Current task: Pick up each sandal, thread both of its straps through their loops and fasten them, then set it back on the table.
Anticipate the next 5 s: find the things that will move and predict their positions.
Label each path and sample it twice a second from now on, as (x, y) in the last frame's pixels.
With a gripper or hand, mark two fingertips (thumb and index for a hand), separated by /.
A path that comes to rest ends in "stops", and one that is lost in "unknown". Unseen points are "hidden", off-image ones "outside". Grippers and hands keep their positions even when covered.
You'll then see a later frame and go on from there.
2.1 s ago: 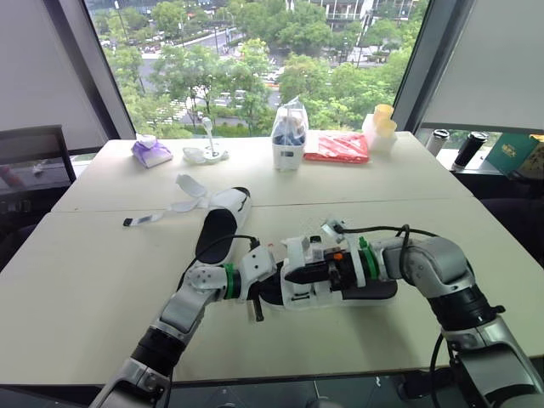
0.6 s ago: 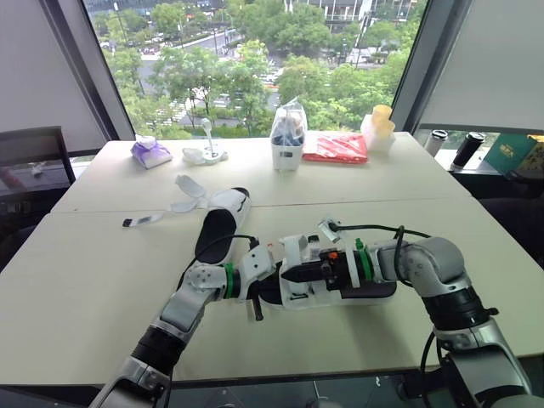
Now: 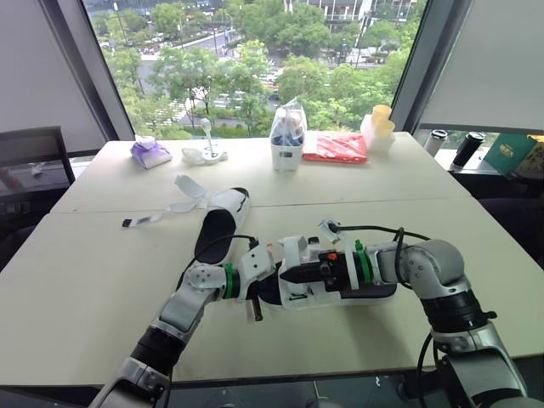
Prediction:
left gripper: (293, 284)/(293, 290) (293, 284)/(293, 290) (295, 284)/(295, 290) (296, 285)/(296, 291) (298, 286)/(298, 292) (300, 287)/(300, 293) (302, 287)/(302, 293) stops
right gripper: (280, 276)/(282, 274) (279, 274)/(281, 271) (281, 278)/(284, 275) (290, 294)/(294, 287) (311, 318)/(316, 302) (323, 337)/(330, 313) (304, 331)/(315, 310) (299, 320)/(308, 307) (312, 320)/(319, 312) (302, 283)/(312, 271) (296, 263)/(303, 255)

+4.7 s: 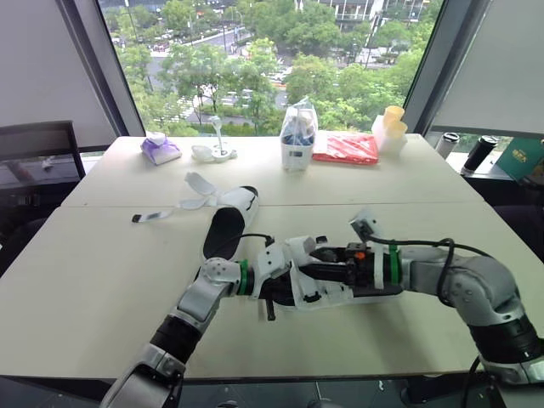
right gripper: (298, 269)/(309, 254) (294, 260)/(299, 256) (310, 291)/(317, 280) (327, 321)/(334, 304) (313, 325)/(325, 305) (307, 315)/(311, 308) (320, 340)/(322, 336) (315, 318)/(320, 310) (305, 283)/(314, 269) (295, 247)/(307, 229) (286, 255)/(292, 242)

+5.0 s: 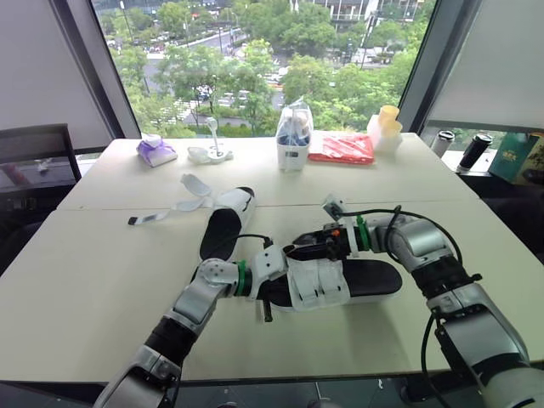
white sandal with black insole: (328, 281) (326, 281) (326, 282) (325, 281) (324, 280) (323, 279) (351, 245) (392, 209) (395, 220) (396, 221) (399, 222)
white sandal with black insole: (227, 224) (225, 224) (224, 225) (221, 225) (219, 224) (219, 224) (219, 224) (211, 226) stops
green and yellow gift bag: (521, 159) (514, 152) (504, 147) (504, 154) (514, 166) (522, 173) (522, 173) (514, 169) stops
left gripper: (302, 288)/(302, 294) (300, 288)/(300, 294) (299, 287)/(299, 293) (296, 282)/(296, 290) (276, 265)/(284, 281) (256, 244)/(272, 269) (252, 230)/(270, 255) (257, 219)/(277, 243) (248, 214)/(269, 236) (216, 206)/(227, 224) (217, 199)/(224, 212)
right gripper: (286, 255)/(292, 242) (291, 246)/(292, 240) (294, 249)/(300, 240) (319, 234)/(326, 228) (333, 247)/(337, 244) (316, 270)/(320, 267) (329, 226)/(333, 223) (377, 182)/(382, 178) (379, 194)/(386, 190) (328, 216)/(333, 215) (306, 213)/(318, 214)
hand on the left: outside outside (540, 119)/(530, 112) outside outside outside outside (534, 136)/(517, 129) (534, 136)/(516, 129) (526, 136)/(509, 131) (529, 137)/(512, 132)

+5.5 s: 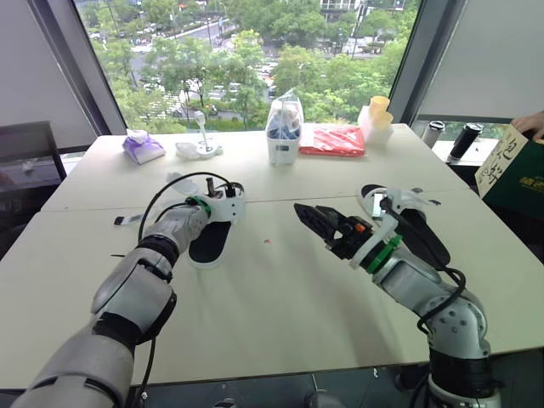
white sandal with black insole: (405, 224) (410, 224) (414, 224) (408, 223) (403, 223) (400, 224) (396, 224) (392, 223) (394, 224) stops
white sandal with black insole: (216, 224) (251, 249) (279, 269) (273, 273) (270, 274) (267, 273) (264, 273) (260, 273) (263, 273) stops
green and yellow gift bag: (518, 172) (523, 175) (526, 176) (523, 175) (523, 177) (525, 181) (526, 185) (526, 177) hidden hidden hidden
dark green box: hidden hidden hidden hidden hidden hidden hidden hidden hidden (523, 166) (527, 154)
left gripper: (227, 194)/(233, 200) (270, 228)/(274, 233) (297, 251)/(300, 259) (263, 228)/(264, 257) (254, 215)/(255, 245) (262, 210)/(264, 225) (270, 204)/(273, 206) (266, 203)/(269, 205) (269, 220)/(272, 223) (276, 232)/(277, 241) (269, 208)/(269, 237)
right gripper: (294, 204)/(315, 206) (322, 228)/(340, 224) (343, 250)/(358, 241) (335, 268)/(346, 255) (325, 276)/(331, 266) (312, 278)/(315, 276) (299, 280)/(299, 286) (295, 279)/(295, 285) (297, 280)/(297, 286) stops
hand on the left: (535, 139)/(518, 133) (538, 140)/(528, 134) (541, 140)/(534, 135) (538, 137)/(528, 132) outside outside outside (503, 202)/(524, 212) (499, 201)/(520, 210) (498, 198)/(520, 204) (507, 186)/(534, 191)

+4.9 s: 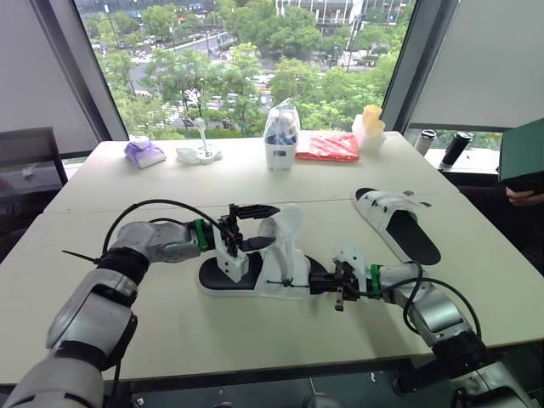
white sandal with black insole: (397, 225) (392, 224) (385, 221) (379, 219) (374, 218) (374, 218) (372, 217) (371, 215) (369, 214) (364, 212) (363, 213)
white sandal with black insole: (266, 272) (261, 272) (257, 272) (254, 272) (251, 272) (250, 272) (249, 272) (247, 272) (246, 271) (241, 271) (240, 271)
green and yellow gift bag: hidden hidden hidden hidden (521, 367) (514, 382) (513, 381) (511, 380) (510, 379) stops
dark green box: (527, 156) (524, 146) (523, 149) (522, 151) (520, 153) (518, 159) (520, 166) (525, 166) (527, 170) (524, 175) (519, 169)
left gripper: (280, 210)/(275, 240) (222, 201)/(244, 224) (246, 216)/(261, 232) (270, 231)/(278, 240) (287, 241)/(289, 244) (280, 241)/(281, 243) (279, 257)/(280, 259) (267, 266)/(269, 269) (242, 265)/(246, 269) (235, 293)/(246, 318) (250, 298)/(258, 315)
right gripper: (300, 280)/(300, 286) (296, 280)/(296, 286) (292, 278)/(292, 284) (287, 276)/(287, 282) (284, 275)/(284, 280) (283, 275)/(283, 280) (282, 275)/(282, 280) (281, 274)/(281, 280) (280, 274)/(280, 280) (276, 273)/(276, 279) (275, 273)/(275, 279)
hand on the left: (507, 189)/(534, 193) (505, 178)/(534, 183) (500, 176)/(527, 186) (495, 175)/(520, 189) (490, 175)/(514, 191) (485, 178)/(506, 196) (490, 181)/(502, 202) (505, 184)/(509, 201) (515, 189)/(510, 203) (492, 173)/(500, 190) (483, 173)/(491, 187)

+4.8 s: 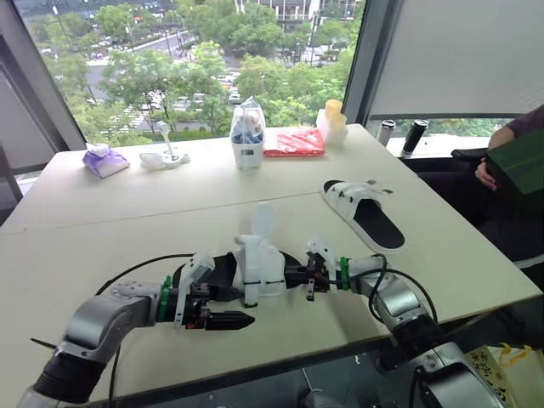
white sandal with black insole: (240, 271) (240, 271) (240, 273) (239, 272) (239, 272) (239, 271) (241, 264) (244, 257) (244, 252) stops
dark green box: (524, 171) (512, 167) (511, 167) (516, 161) (521, 155) (526, 149) (525, 154) (523, 160) (510, 168) stops
left gripper: (244, 294)/(255, 320) (259, 304)/(262, 308) (241, 337)/(241, 345) (249, 329)/(250, 337) (257, 322)/(259, 329) (265, 314)/(268, 320) (262, 272)/(267, 279) (259, 229)/(266, 237) (258, 205)/(265, 213) (246, 195)/(251, 199) (222, 202)/(225, 204)
right gripper: (275, 273)/(275, 279) (275, 274)/(275, 280) (275, 273)/(275, 279) (274, 272)/(274, 278) (273, 272)/(273, 278) (272, 271)/(272, 277) (271, 268)/(271, 274) (269, 265)/(269, 271) stops
hand on the left: (491, 173)/(496, 187) (472, 173)/(483, 188) (470, 174)/(482, 190) (482, 163)/(490, 177) (494, 151)/(498, 164) (506, 139)/(506, 151) (512, 137)/(511, 151) (518, 135)/(517, 151) (493, 152)/(495, 164) (474, 163)/(479, 175) (471, 173)/(478, 182)
hand on the right: outside (530, 196)/(499, 205) (527, 198)/(497, 207) (530, 167)/(506, 173) (534, 135)/(515, 140) (537, 104)/(524, 107) (539, 132)/(529, 138) (540, 161)/(535, 170) (525, 181)/(517, 184) (522, 188)/(503, 196) (528, 192)/(504, 202)

